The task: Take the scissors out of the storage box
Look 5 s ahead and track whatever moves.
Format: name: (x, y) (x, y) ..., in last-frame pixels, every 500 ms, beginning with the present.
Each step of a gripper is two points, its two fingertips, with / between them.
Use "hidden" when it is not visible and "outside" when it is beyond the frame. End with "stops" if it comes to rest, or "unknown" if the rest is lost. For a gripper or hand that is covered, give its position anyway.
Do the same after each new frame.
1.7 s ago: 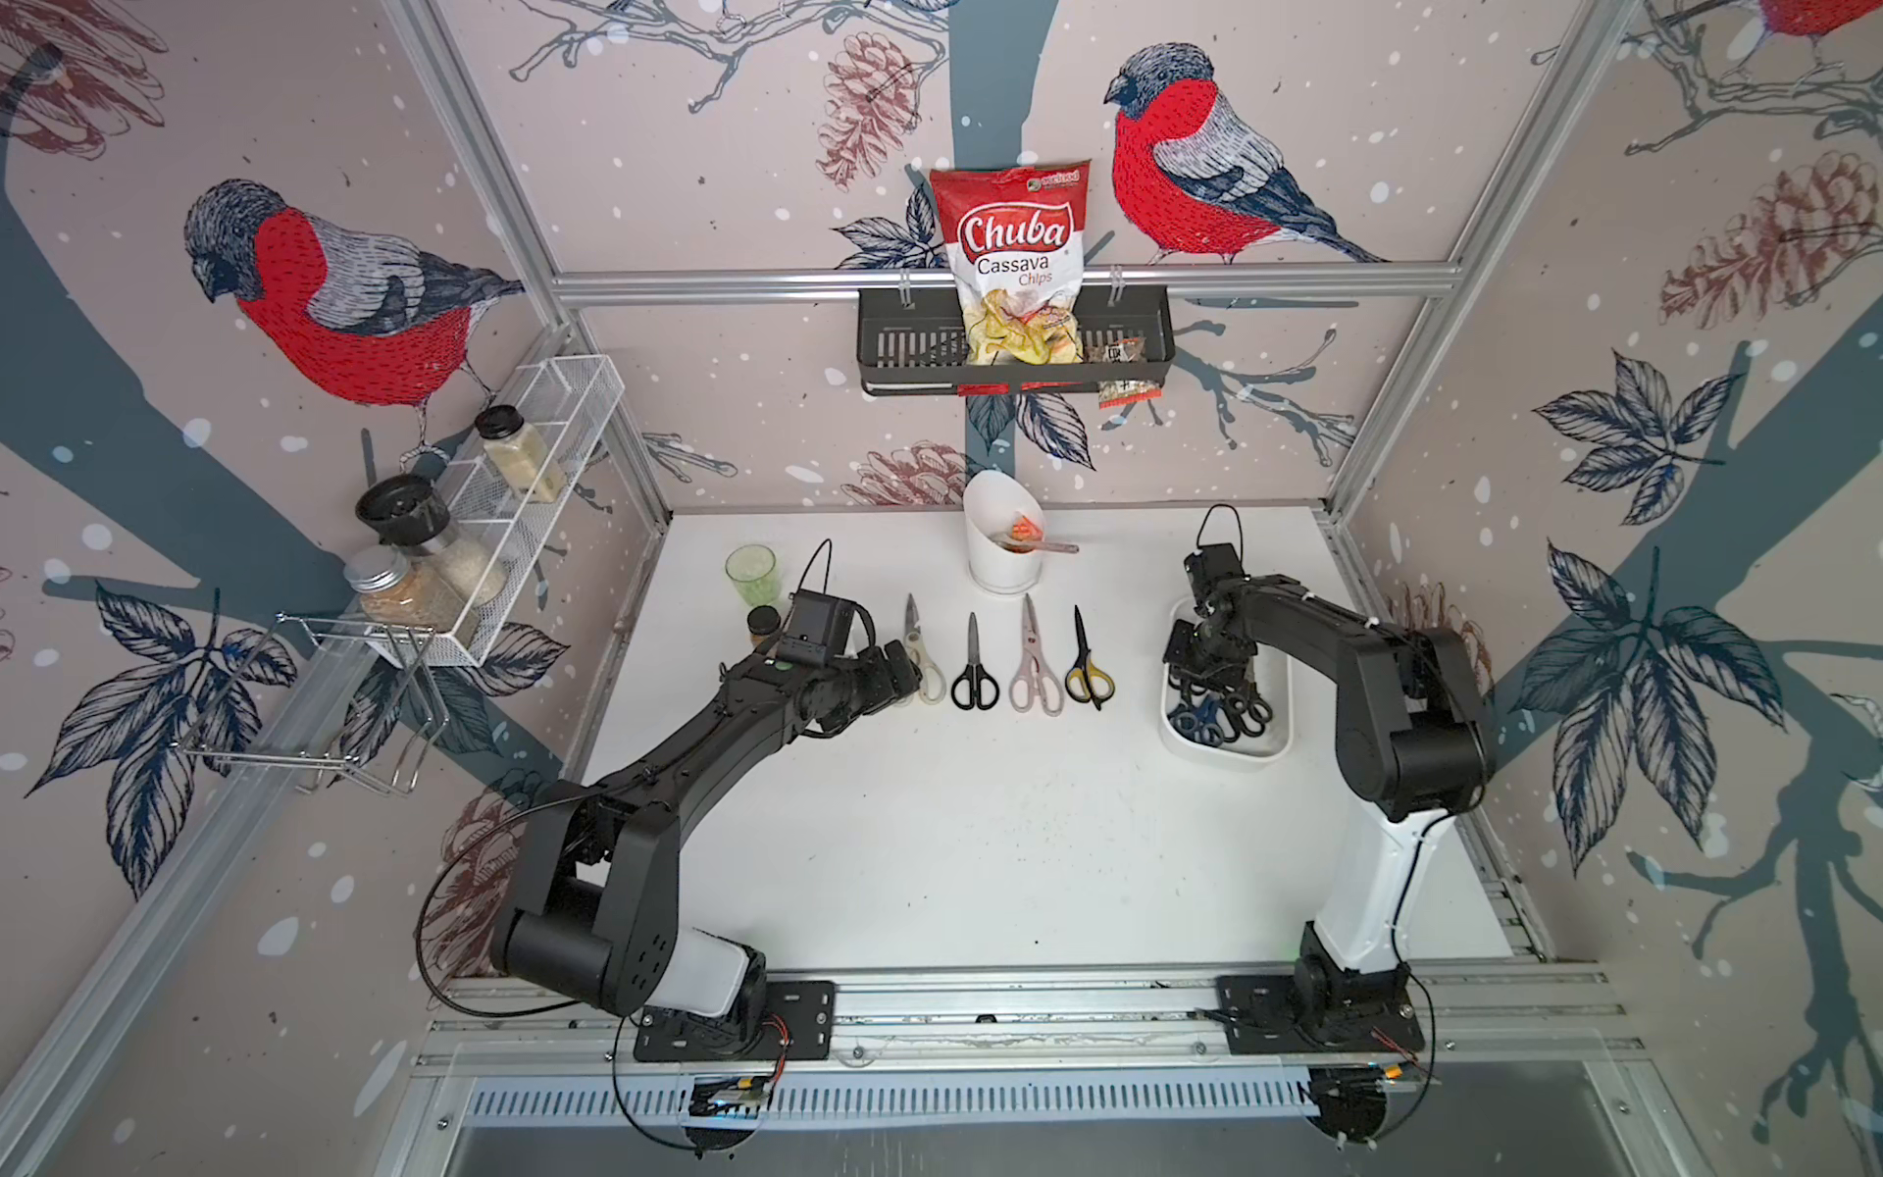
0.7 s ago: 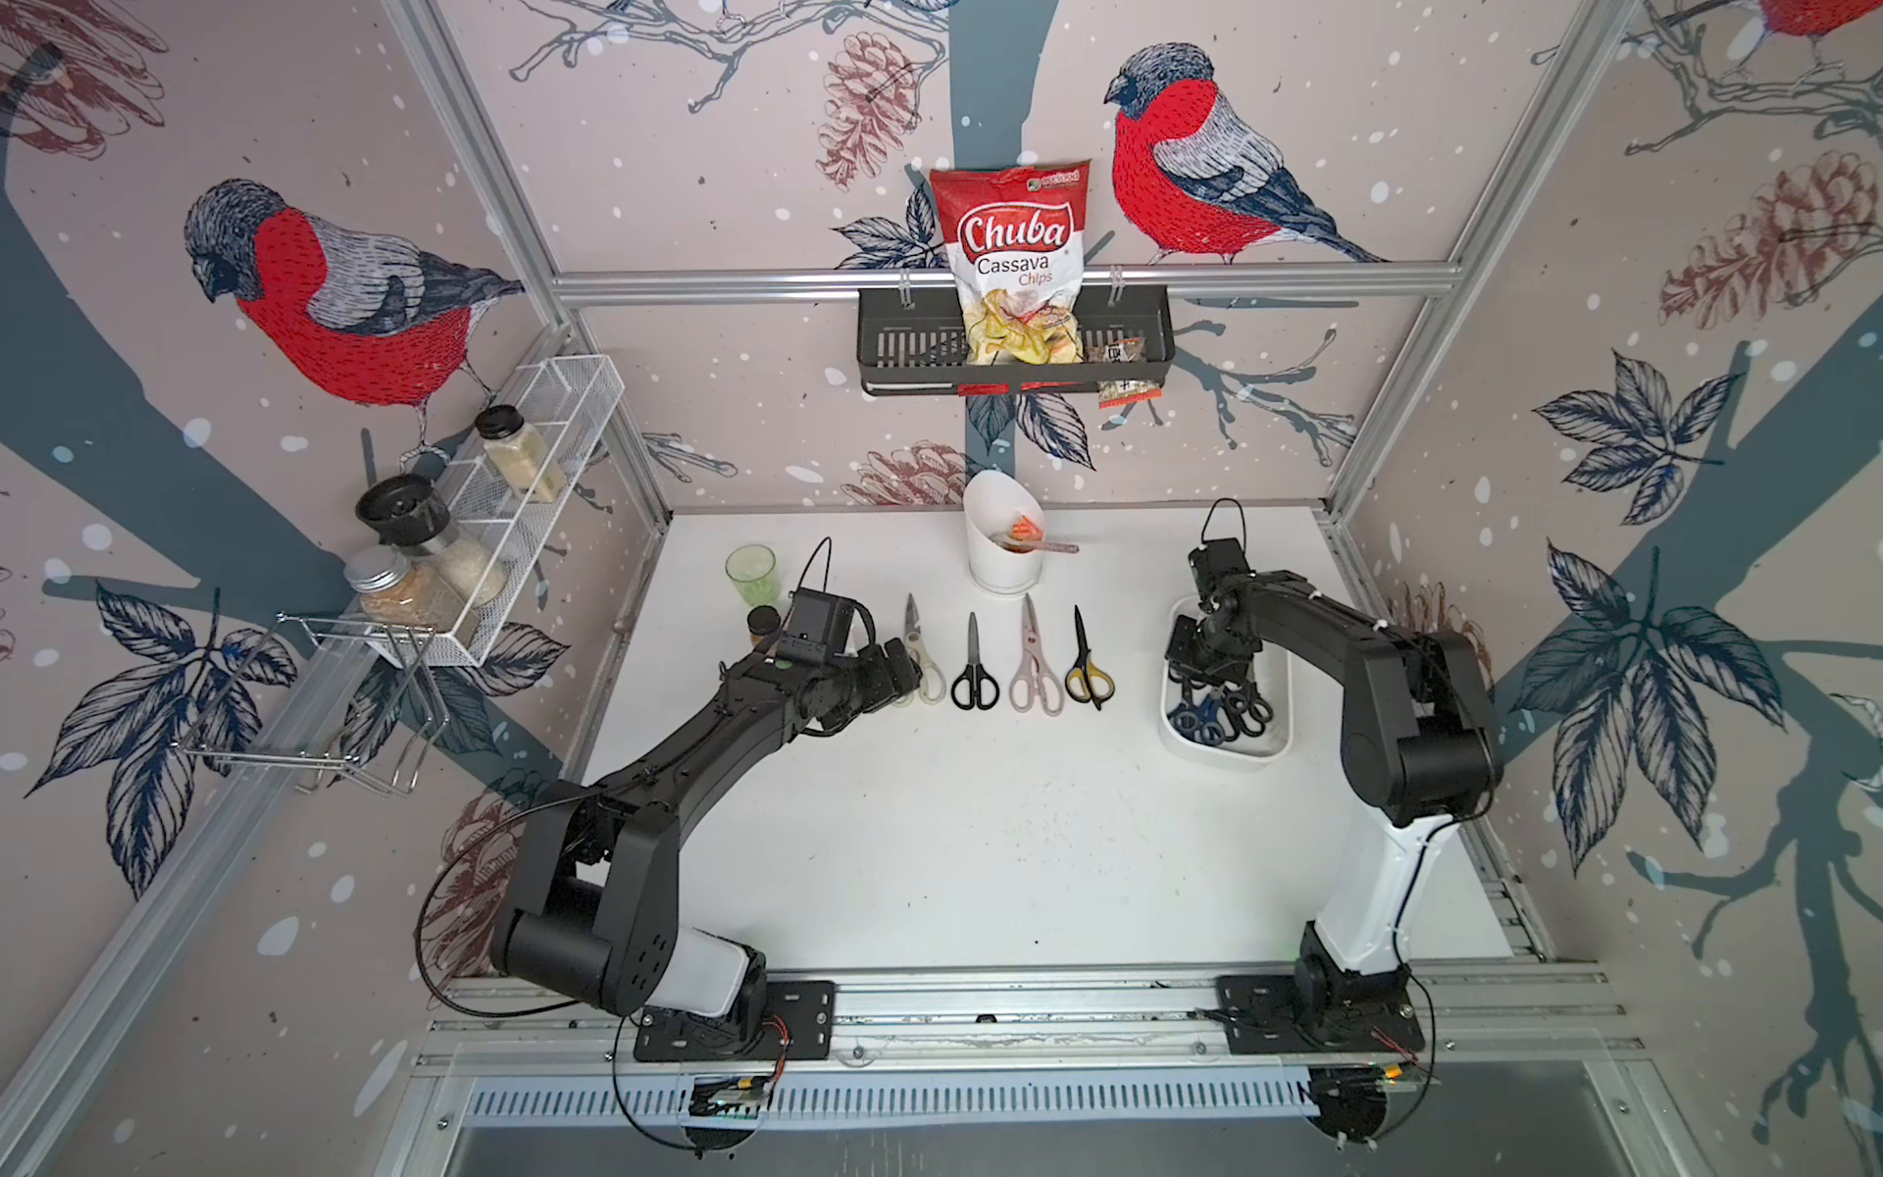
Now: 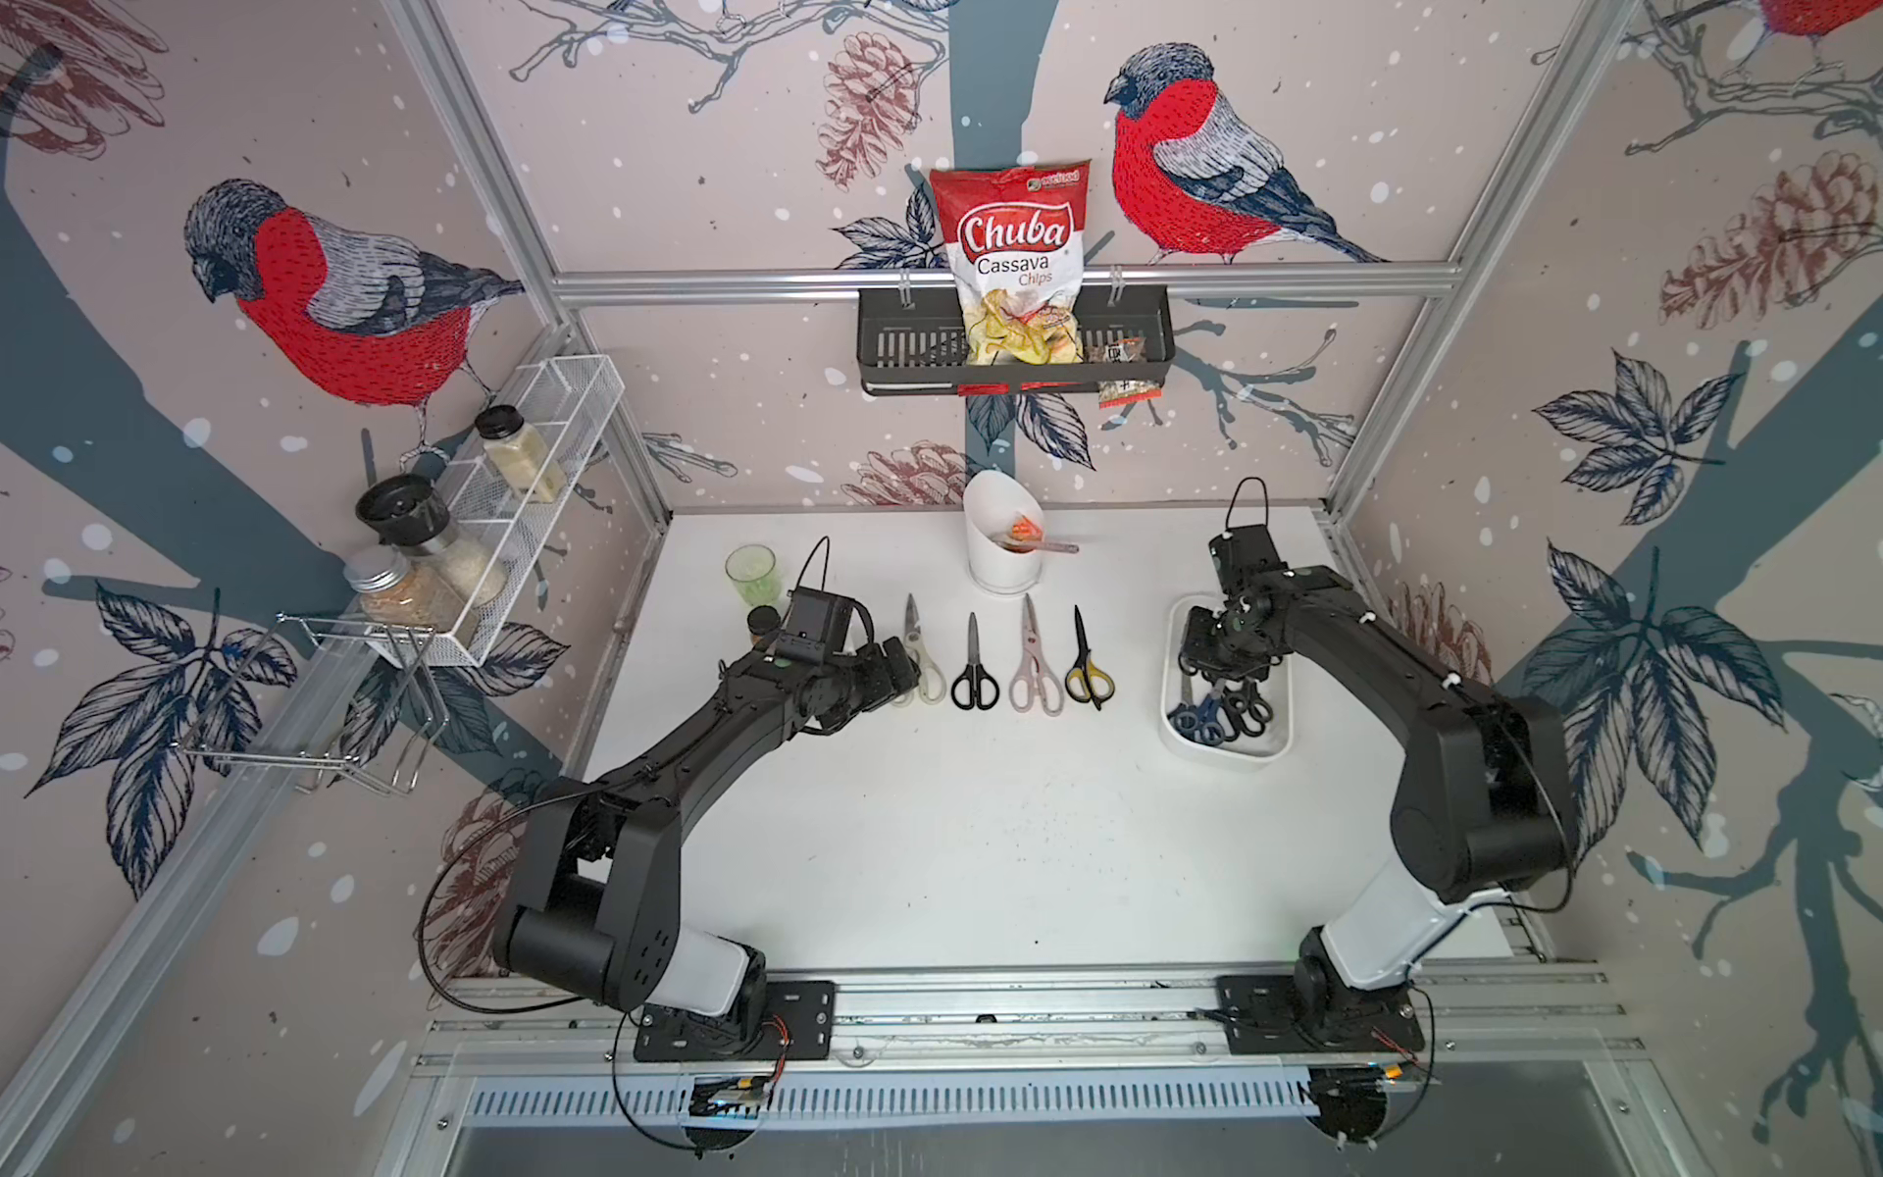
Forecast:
small dark-handled scissors: (1203, 650) (1153, 652) (1152, 660) (1149, 665) (1136, 668) stops
robot's right gripper: (1190, 662)/(1202, 666) (1099, 670)/(1111, 672) (1147, 684)/(1158, 687) (1122, 681)/(1134, 682) (1130, 687)/(1142, 687) (1124, 681)/(1143, 682) (1177, 631)/(1199, 636) (1258, 691)/(1278, 699) stops

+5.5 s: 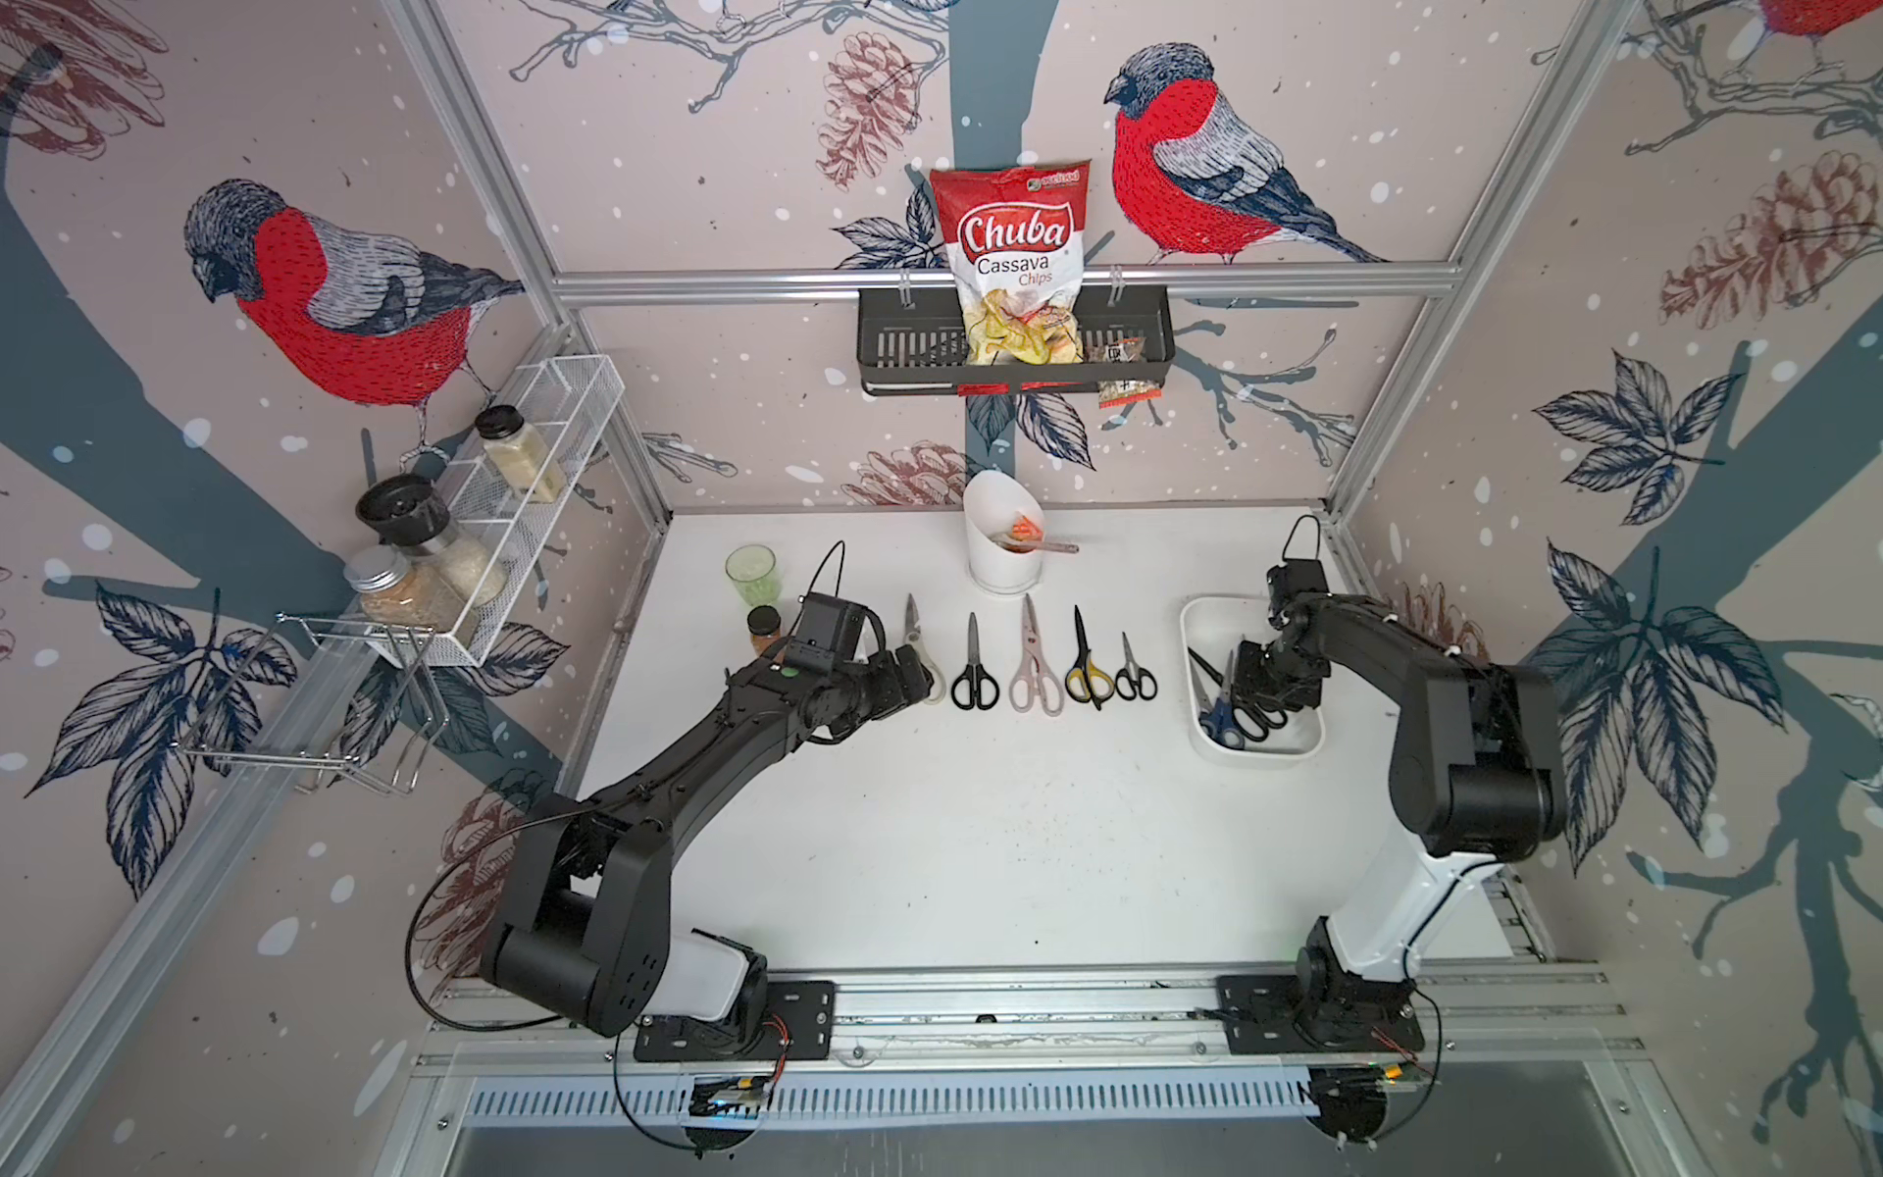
medium black-handled scissors: (1244, 691) (1242, 689) (1242, 686) (1242, 683) (1178, 714) (1145, 766) stops
robot's right gripper: (1242, 696)/(1264, 702) (1242, 697)/(1253, 700) (1245, 695)/(1254, 698) (1243, 688)/(1254, 691) (1190, 694)/(1202, 697) (1122, 819)/(1134, 819) (1146, 803)/(1157, 804) (1143, 804)/(1154, 804) (1125, 779)/(1151, 780) (1194, 694)/(1219, 701) (1209, 725)/(1232, 734)

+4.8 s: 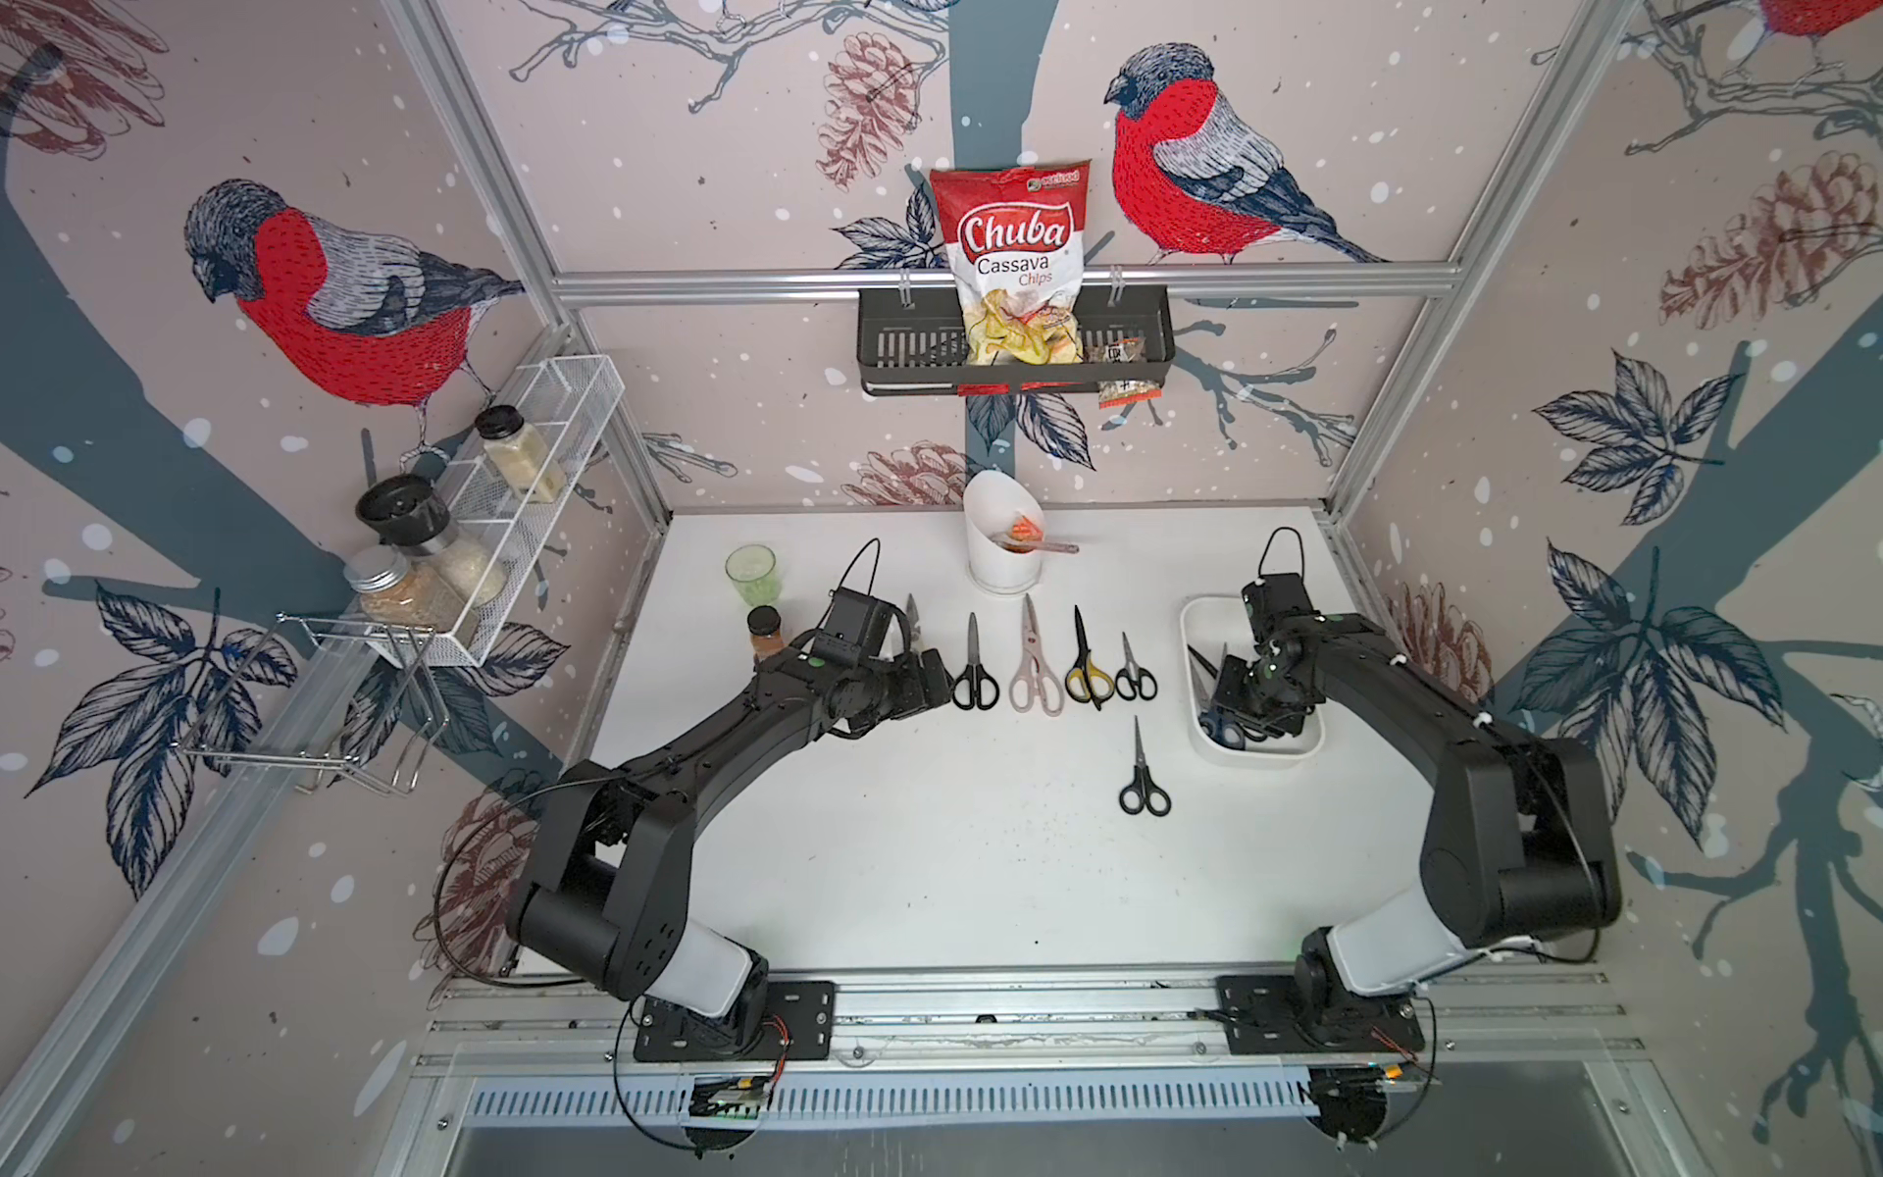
blue-handled scissors: (1215, 700) (1220, 698) (1224, 690) (1224, 691) (1226, 687) (1228, 683) (1231, 677) (1236, 674) stops
robot's right gripper: (1220, 713)/(1244, 723) (1208, 718)/(1231, 728) (1224, 688)/(1247, 698) (1210, 702)/(1233, 711) (1215, 705)/(1239, 712) (1211, 709)/(1233, 717) (1220, 698)/(1224, 700) (1234, 702)/(1240, 704) (1251, 693)/(1257, 696) stops

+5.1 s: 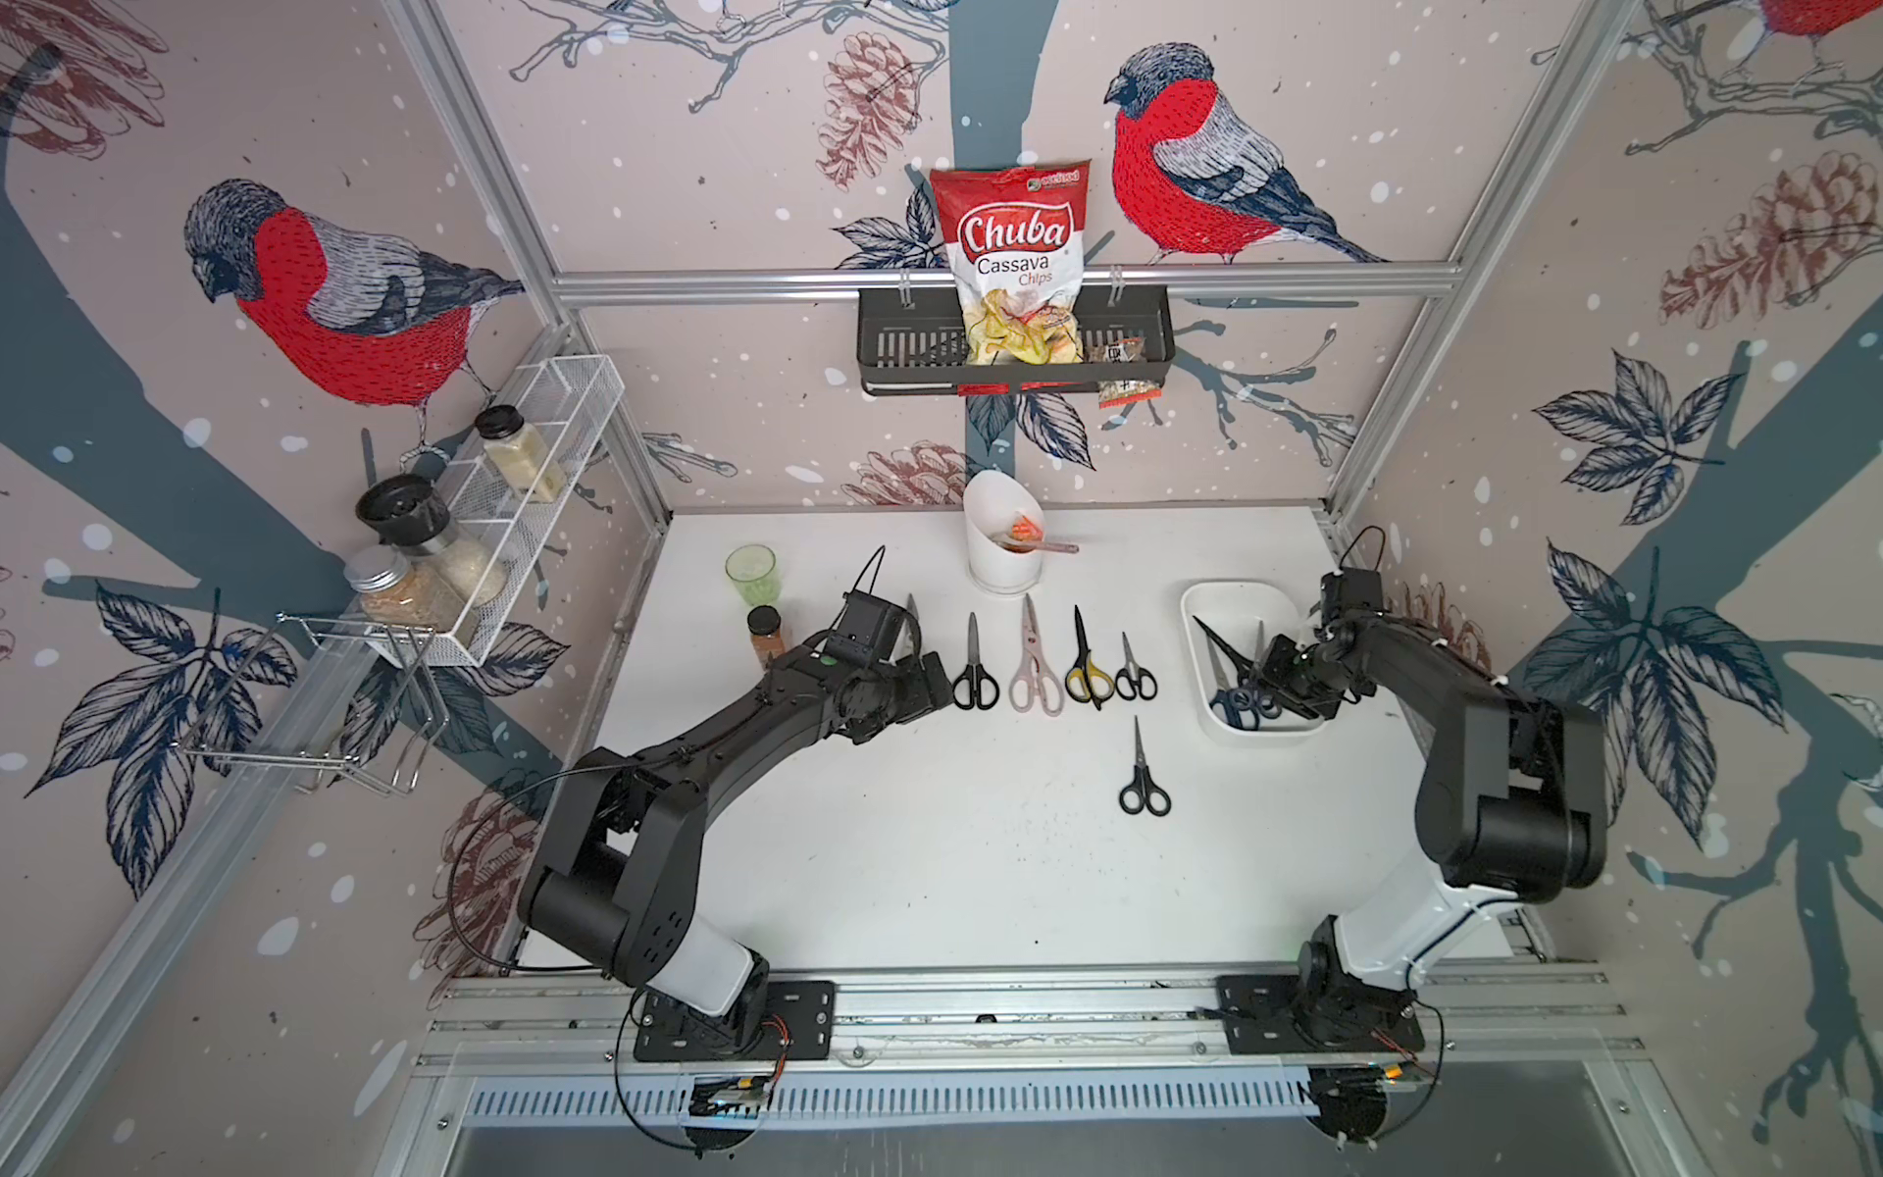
blue-handled scissors: (1247, 674) (1247, 674) (1246, 674) (1246, 672) (1254, 660) (1240, 644) (1170, 672) (1079, 764) stops
robot's left gripper: (892, 717)/(950, 690) (899, 707)/(958, 682) (897, 708)/(956, 684) (890, 707)/(949, 682) (888, 707)/(947, 682) (884, 706)/(942, 679) (871, 696)/(927, 669) (859, 716)/(916, 692) stops
robot's right gripper: (1249, 684)/(1271, 699) (1240, 696)/(1263, 707) (1236, 703)/(1259, 711) (1245, 701)/(1257, 705) (1247, 689)/(1259, 694) (1248, 662)/(1260, 668) (1137, 722)/(1151, 725) (1073, 806)/(1087, 809) (1072, 809)/(1086, 812) (1070, 805)/(1088, 807) (1084, 762)/(1107, 766)

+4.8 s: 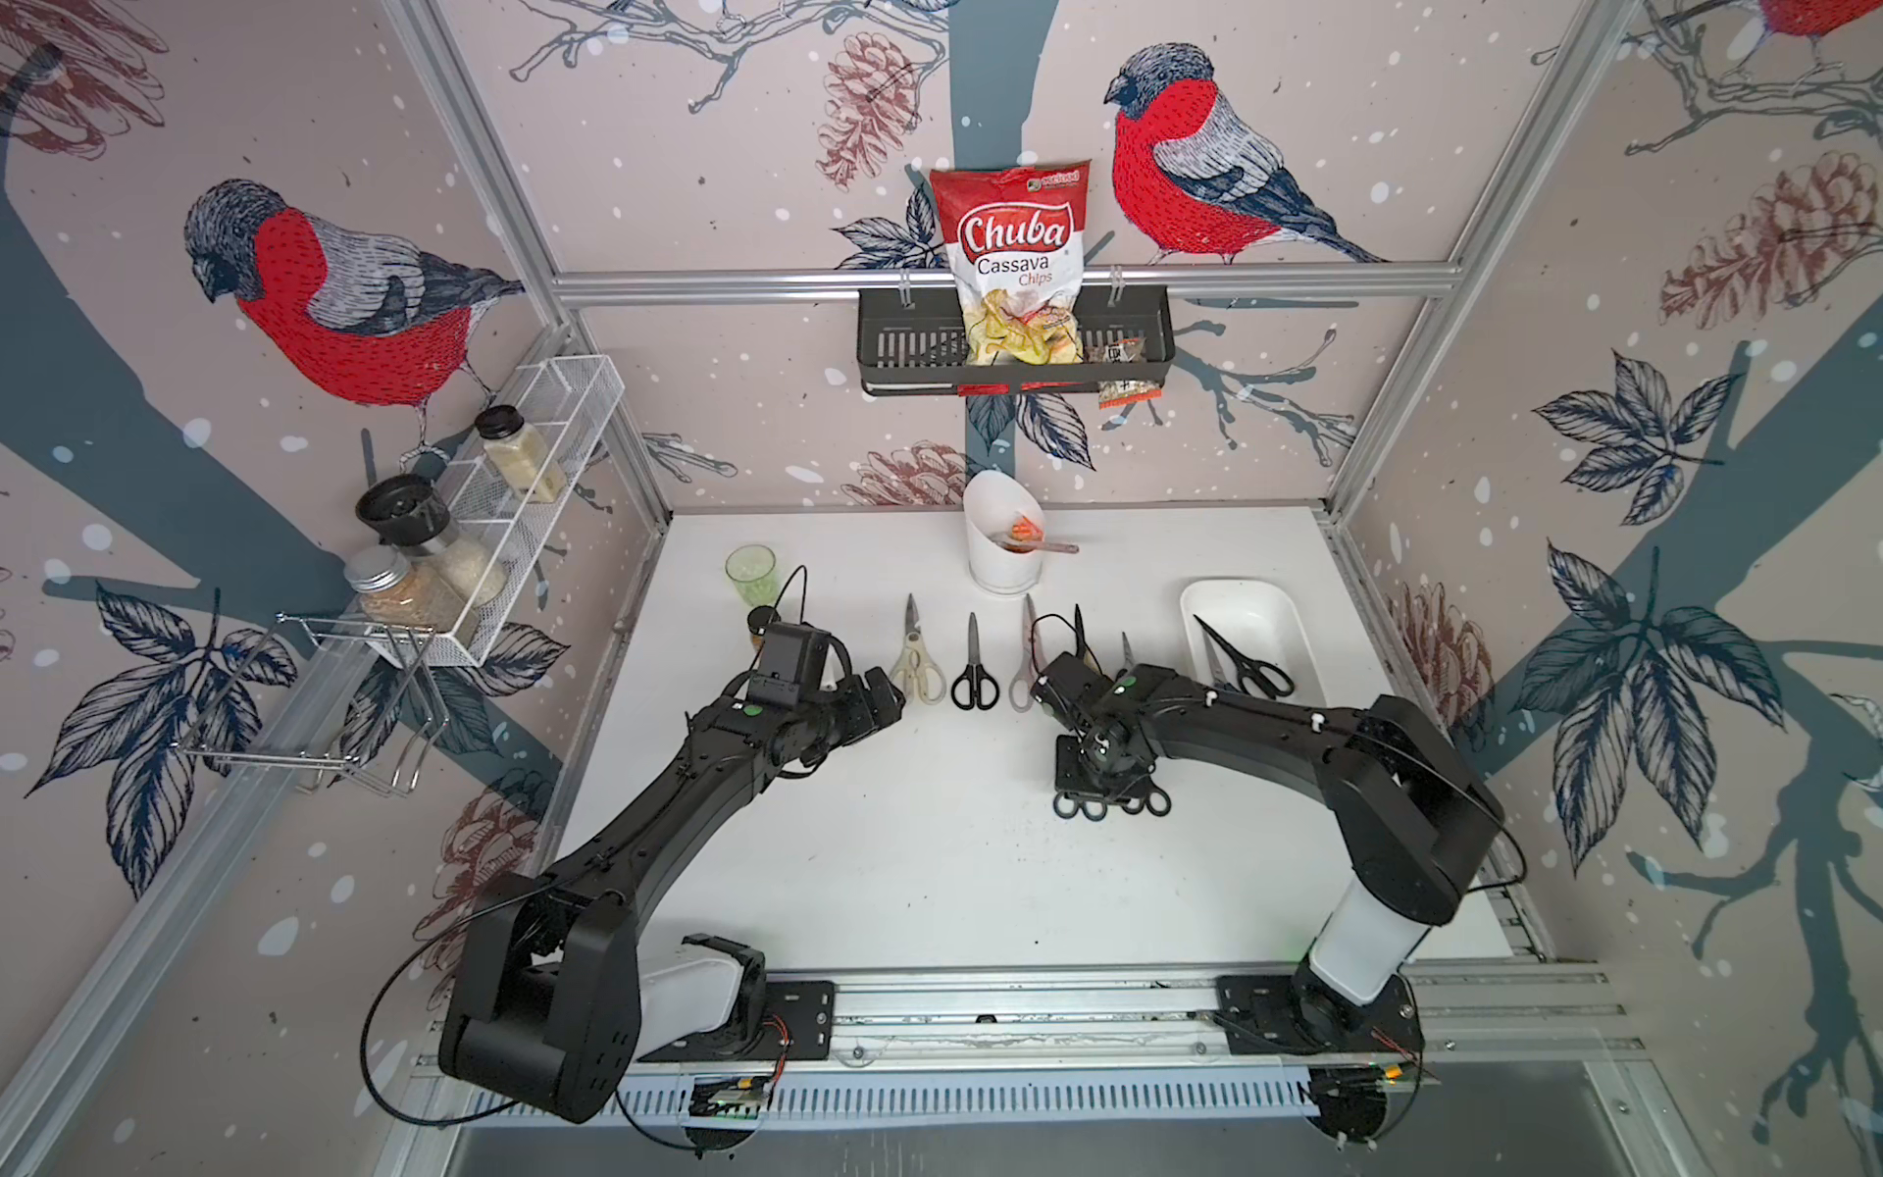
large all-black scissors: (1244, 665) (1244, 665) (1244, 665) (1244, 662) (1250, 659) (1260, 656) (1265, 650) (1252, 628) (1155, 651) (1060, 741) (999, 792)
robot's left gripper: (845, 729)/(901, 699) (875, 704)/(932, 678) (897, 674)/(953, 650) (897, 678)/(953, 654) (882, 681)/(938, 656) (875, 686)/(932, 659) (870, 694)/(928, 667) (866, 708)/(922, 679) (871, 729)/(927, 696) (857, 744)/(917, 714) (825, 751)/(886, 728)
robot's right gripper: (1073, 791)/(1095, 794) (1149, 683)/(1171, 692) (1246, 668)/(1266, 680) (1227, 665)/(1245, 675) (1232, 676)/(1246, 682) (1240, 675)/(1245, 677) (1248, 665)/(1252, 667) (1238, 641)/(1242, 642) (1142, 673)/(1146, 674) (1039, 762)/(1043, 763) (974, 815)/(979, 817)

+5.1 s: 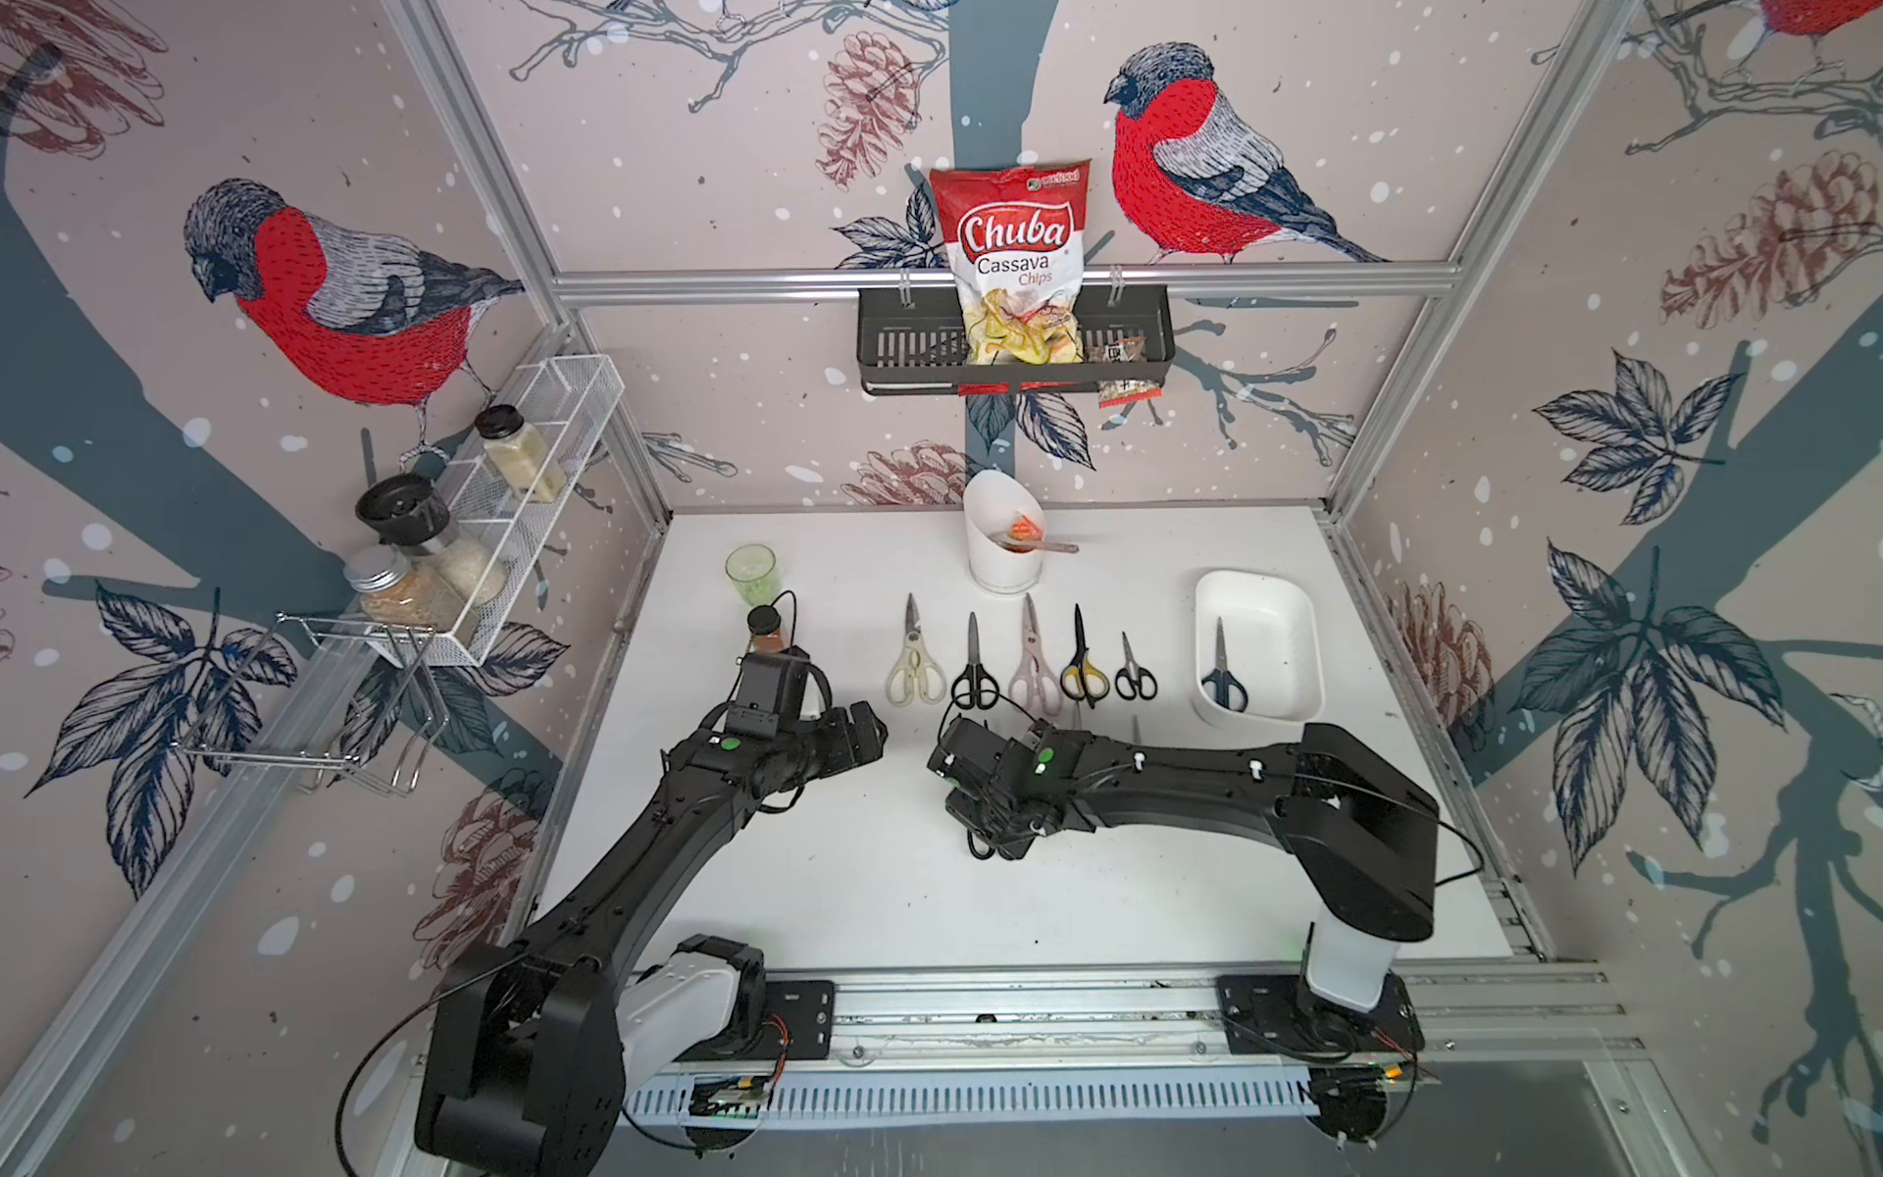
robot's left gripper: (823, 753)/(884, 732) (826, 749)/(886, 732) (826, 750)/(886, 732) (830, 752)/(890, 735) (851, 764)/(909, 749) (893, 709)/(953, 693) (907, 674)/(966, 653) (896, 665)/(956, 643) (890, 670)/(950, 647) (878, 673)/(937, 645) (874, 678)/(932, 648)
robot's right gripper: (971, 813)/(975, 816) (974, 791)/(978, 794) (982, 793)/(991, 799) (972, 753)/(993, 769) (1101, 675)/(1128, 690) (1240, 675)/(1265, 690) (1223, 689)/(1247, 702) (1244, 653)/(1267, 666) (1224, 660)/(1247, 670) (1226, 676)/(1247, 683) (1230, 677)/(1245, 682)

